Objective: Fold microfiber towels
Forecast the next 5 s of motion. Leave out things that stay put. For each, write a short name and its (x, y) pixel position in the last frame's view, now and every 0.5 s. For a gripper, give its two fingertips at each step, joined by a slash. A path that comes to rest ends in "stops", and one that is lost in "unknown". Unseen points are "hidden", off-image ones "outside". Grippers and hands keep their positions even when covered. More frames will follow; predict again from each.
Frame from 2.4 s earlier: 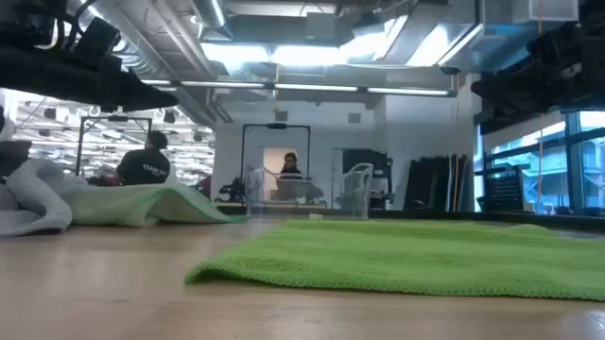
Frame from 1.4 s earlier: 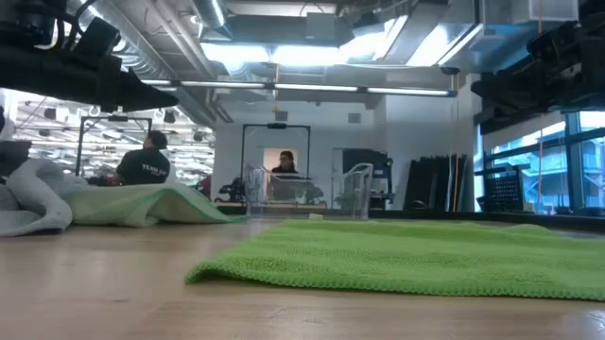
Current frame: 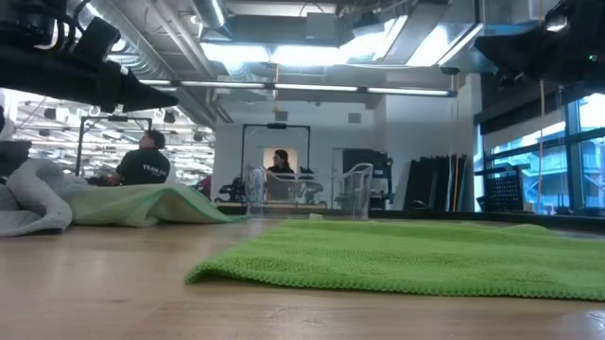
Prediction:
robot's left gripper: (177, 103)/(178, 104) (179, 93)/(180, 93) (179, 50)/(179, 47) outside (275, 36)/(275, 36) (292, 135)/(292, 134) (277, 172)/(278, 171) (283, 168)/(284, 166) (285, 167)/(286, 166) (289, 162)/(290, 161) (290, 162)/(291, 160)
robot's right gripper: (477, 36)/(477, 37) (482, 23)/(481, 24) (464, 65)/(457, 75) (429, 33)/(427, 42) (408, 72)/(400, 76) (438, 145)/(434, 152) (452, 191)/(455, 197) (471, 219)/(476, 226) (470, 211)/(474, 223) (464, 218)/(467, 225) (458, 218)/(458, 219)

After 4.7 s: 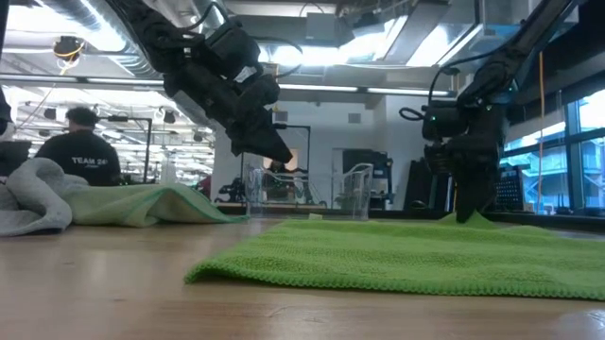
bright green microfiber towel: (435, 248) (434, 246) (431, 238) (429, 235) (428, 234) (428, 234) (427, 233) (428, 234) (428, 233) (428, 231) (428, 224)
clear plastic bin: (308, 194) (308, 194) (308, 194) (308, 194) (308, 194) (308, 194) (308, 194) (308, 194) (307, 189) (306, 181) (303, 185)
robot's left gripper: (290, 162)/(291, 160) (290, 161)/(291, 160) (296, 155)/(296, 154) (333, 93)/(333, 87) (354, 145)/(357, 138) (368, 144)/(368, 138) (384, 155)/(385, 150) (377, 181)/(377, 178) (361, 197)/(360, 197) (341, 218)/(339, 223) (336, 216)/(335, 222)
robot's right gripper: (463, 219)/(464, 223) (446, 211)/(446, 211) (417, 169)/(417, 169) (403, 152)/(403, 152) (408, 152)/(408, 152) (396, 146)/(395, 146) (400, 147)/(399, 148) (407, 150)/(407, 151) (407, 150)/(407, 151) (407, 147)/(407, 147) (407, 122)/(406, 123)

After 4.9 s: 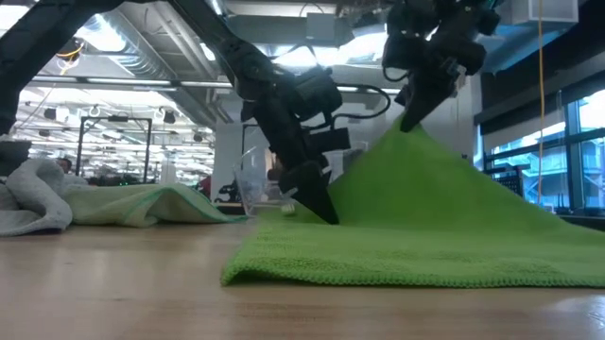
bright green microfiber towel: (428, 225) (427, 222) (428, 222) (429, 222) (429, 222) (429, 222) (429, 221) (430, 220) (436, 208) (443, 196) (455, 189)
robot's left gripper: (337, 219)/(335, 226) (326, 207)/(324, 213) (301, 218)/(298, 224) (295, 203)/(291, 209) (289, 207)/(287, 210) (281, 209)/(280, 210) (278, 218)/(278, 219) (279, 205)/(279, 205) (291, 163)/(291, 163) (288, 153)/(288, 153) (301, 127)/(301, 127)
robot's right gripper: (406, 125)/(405, 126) (421, 126)/(420, 127) (427, 130)/(427, 130) (431, 133)/(431, 133) (432, 133)/(432, 134) (432, 133)/(432, 133) (432, 134)/(432, 134) (434, 129)/(434, 129) (468, 95)/(467, 96) (558, 85)/(557, 86) outside

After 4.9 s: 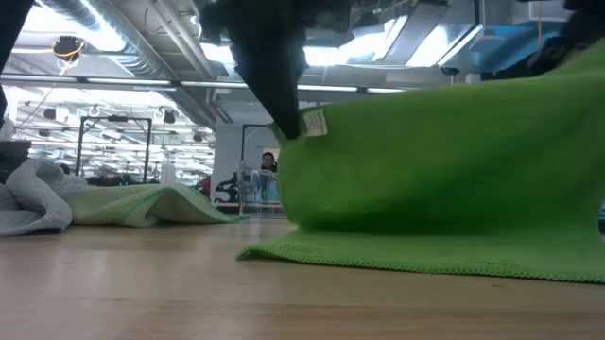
bright green microfiber towel: (454, 187) (460, 198) (459, 221) (454, 232) (450, 239) stops
robot's left gripper: (295, 135)/(295, 135) (295, 140)/(295, 140) (276, 195)/(275, 195) (261, 192)/(255, 195) (263, 142)/(254, 144) (298, 200)/(295, 203) (268, 227)/(263, 232) (327, 133)/(326, 131) (358, 195)/(358, 197) (388, 173)/(386, 171) (428, 202)/(428, 201)
robot's right gripper: outside outside outside outside outside outside outside outside/(599, 176) (583, 163)/(551, 171) (539, 235)/(507, 226) (603, 233)/(553, 224)

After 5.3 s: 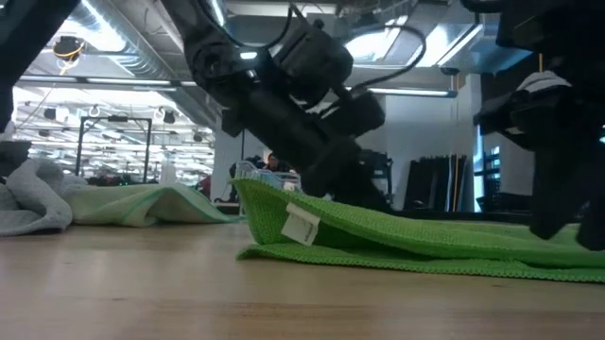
robot's left gripper: (400, 228)/(403, 230) (388, 225)/(391, 227) (395, 227)/(397, 229) (402, 233)/(406, 235) (405, 233)/(409, 235) (396, 231)/(400, 234) (379, 224)/(381, 226) (356, 209)/(357, 211) (333, 234)/(334, 237) (329, 234)/(329, 237) (329, 200)/(330, 201)
robot's right gripper: outside/(555, 223) outside/(584, 232) (601, 227)/(547, 219) outside/(563, 254) (476, 218)/(455, 208) (509, 302)/(471, 287) (557, 301)/(505, 284) (482, 186)/(448, 185) (400, 217)/(374, 215) (431, 264)/(396, 258) (433, 151)/(398, 164)

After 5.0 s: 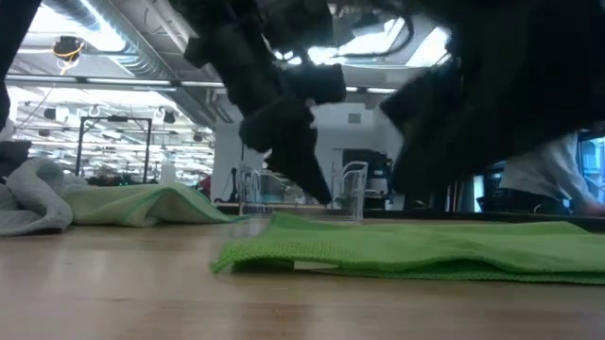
bright green microfiber towel: (442, 249) (442, 249) (442, 249) (436, 249) (435, 248) (436, 248) (437, 248) (447, 247) (453, 248) stops
robot's left gripper: (329, 200)/(330, 201) (433, 161)/(437, 159) (493, 152)/(499, 148) (529, 116)/(540, 109) (575, 154)/(591, 150) outside outside outside outside outside outside
robot's right gripper: (433, 151)/(398, 164) outside outside/(588, 190) (547, 211)/(538, 205) (536, 217)/(525, 215) (534, 232)/(525, 230) (527, 230)/(518, 227) (515, 229)/(509, 226) (501, 225)/(495, 224) (497, 238)/(493, 236) (480, 212)/(477, 212)

